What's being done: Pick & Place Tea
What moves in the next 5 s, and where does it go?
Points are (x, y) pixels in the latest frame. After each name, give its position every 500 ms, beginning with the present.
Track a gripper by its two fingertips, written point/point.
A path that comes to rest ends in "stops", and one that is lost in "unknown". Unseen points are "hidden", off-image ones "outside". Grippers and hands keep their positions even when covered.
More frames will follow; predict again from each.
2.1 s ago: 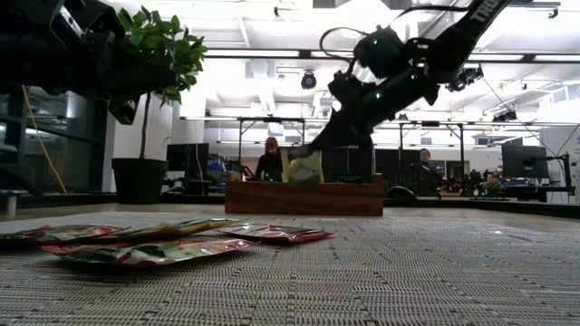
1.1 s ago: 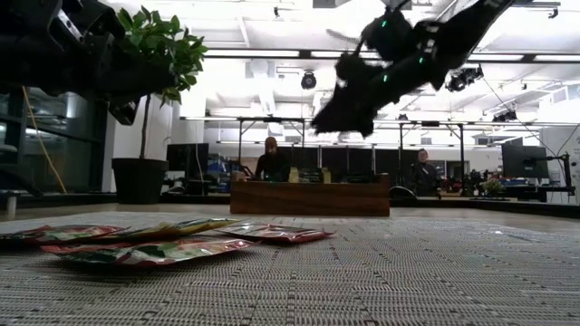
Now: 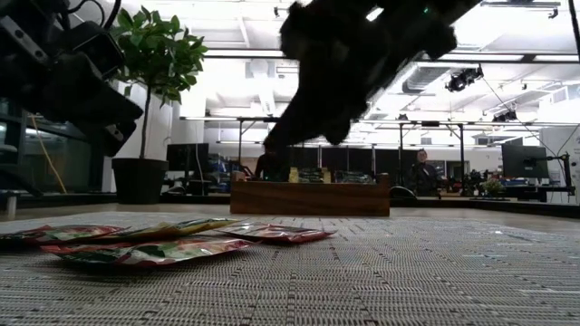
yellow tea packet: (165, 230) (165, 230) (165, 230) (165, 230) (155, 231) (151, 231) (151, 231) (151, 231) stops
robot's left gripper: (139, 101)/(139, 101) (115, 93)/(115, 93) (148, 152)/(148, 152) (134, 205)/(134, 205) (122, 220)/(122, 220) (122, 228)/(122, 228) (122, 229)/(122, 229) (120, 230)/(120, 230) (117, 232)/(117, 232) (114, 232)/(114, 232) (114, 180)/(113, 180)
robot's right gripper: (265, 146)/(265, 146) (263, 165)/(263, 165) (270, 153)/(272, 156) (257, 104)/(287, 146) (227, 98)/(262, 150) (169, 164)/(213, 208) (192, 175)/(241, 214) (189, 191)/(236, 228) (192, 199)/(220, 222) (206, 209)/(207, 210) (213, 212)/(213, 212)

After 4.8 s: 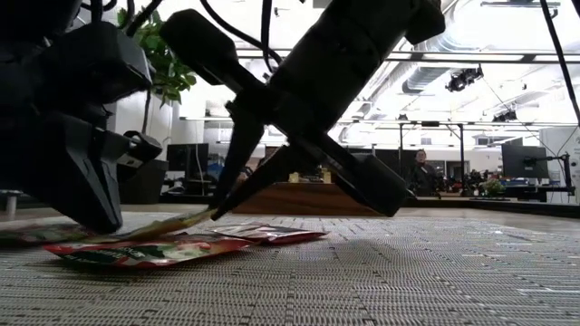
yellow tea packet: (150, 228) (160, 224) (172, 148) (150, 2) hidden hidden hidden hidden hidden hidden hidden
robot's left gripper: (109, 215)/(109, 215) (131, 100)/(131, 100) (148, 27)/(148, 27) outside outside outside outside outside outside outside outside
robot's right gripper: (212, 212)/(212, 212) (215, 204)/(215, 204) (215, 113)/(215, 113) outside outside outside outside outside outside outside outside

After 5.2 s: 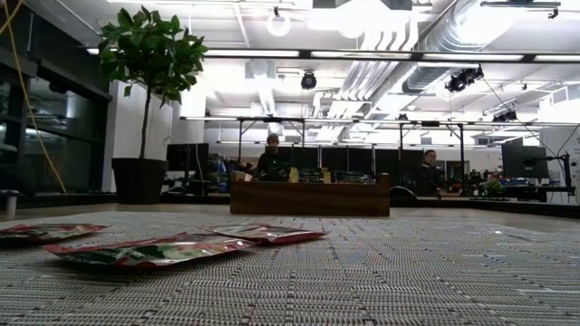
yellow tea packet: hidden hidden hidden hidden hidden hidden hidden hidden hidden (315, 120) (320, 151)
robot's left gripper: outside outside outside outside outside outside outside outside (259, 87)/(255, 84) (244, 107)/(244, 100) (252, 79)/(252, 63)
robot's right gripper: outside outside outside outside outside outside outside outside (316, 33)/(316, 33) (304, 110)/(304, 110) (305, 136)/(305, 136)

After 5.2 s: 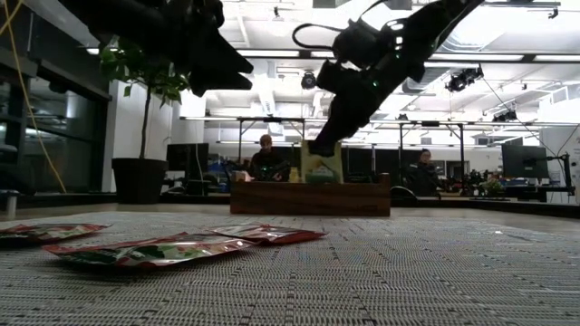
yellow tea packet: (310, 189) (310, 189) (308, 186) (306, 182) (305, 182) (305, 182) (304, 175) (305, 178) stops
yellow tea packet: (322, 163) (324, 168) (319, 171) (314, 175) (314, 178) (314, 181) (310, 175) (310, 178) (310, 182) stops
robot's right gripper: (312, 148)/(312, 148) (312, 150)/(312, 151) (304, 142)/(305, 143) (307, 145)/(309, 148) (307, 155)/(309, 158) (305, 155)/(305, 155) (300, 141)/(300, 141) (308, 150)/(308, 150) (311, 155)/(314, 157) (305, 140)/(315, 148) (316, 86)/(322, 95)

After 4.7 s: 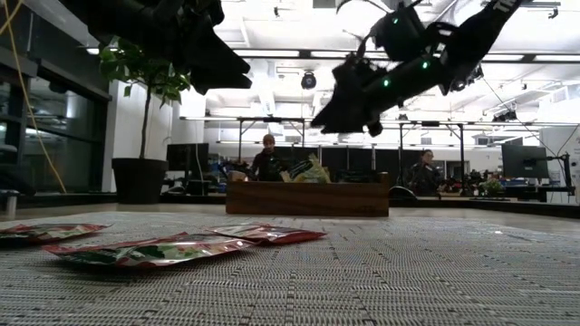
red tea packet: (267, 234) (267, 234) (267, 234) (267, 234) (267, 234) (267, 234) (266, 231) (264, 228) (261, 225) (244, 224) (245, 208)
red tea packet: (150, 251) (150, 251) (150, 251) (150, 251) (150, 251) (150, 251) (149, 251) (148, 251) (147, 251) (135, 250) (133, 250)
robot's left gripper: (253, 75)/(250, 60) (252, 76)/(249, 61) (250, 75)/(243, 60) (228, 102)/(216, 84) (186, 102)/(160, 76) (191, 131)/(165, 101) (225, 158)/(212, 126) (232, 186)/(229, 156) (219, 199)/(222, 165) (212, 212)/(221, 176) (234, 193)/(241, 169)
robot's right gripper: (310, 126)/(319, 133) (320, 68)/(325, 76) (321, 46)/(323, 54) (316, 55)/(318, 67) (305, 117)/(305, 118) (302, 149)/(303, 149) (308, 198)/(308, 198) (313, 244)/(313, 244) (308, 252)/(308, 252) (291, 243)/(291, 243) (290, 242)/(290, 242)

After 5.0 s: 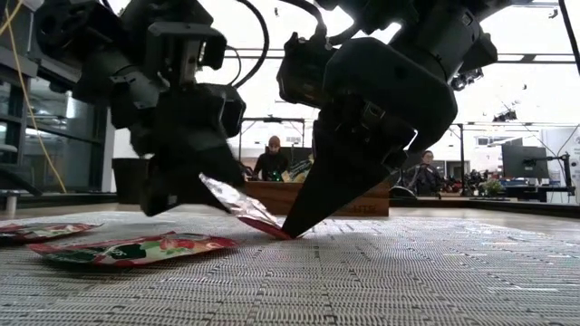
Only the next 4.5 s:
red tea packet: (245, 208) (251, 208) (263, 181) (263, 116) (266, 123) (266, 145) (266, 162) (266, 177) (266, 182) (266, 182)
robot's left gripper: (234, 193)/(241, 169) (233, 189)/(233, 189) (261, 133)/(261, 133) (249, 95)/(249, 95) (246, 106)/(246, 106) (261, 135)/(261, 135) (261, 156)/(261, 156) (262, 156)/(256, 158) (241, 122)/(238, 123) (199, 100)/(199, 100)
robot's right gripper: (290, 242)/(290, 242) (289, 238)/(289, 238) (299, 112)/(299, 112) (355, 71)/(355, 71) (348, 73)/(348, 73) (344, 80)/(344, 80) (344, 80)/(344, 80) (344, 80)/(344, 80) (343, 80)/(344, 80) (298, 67)/(298, 67)

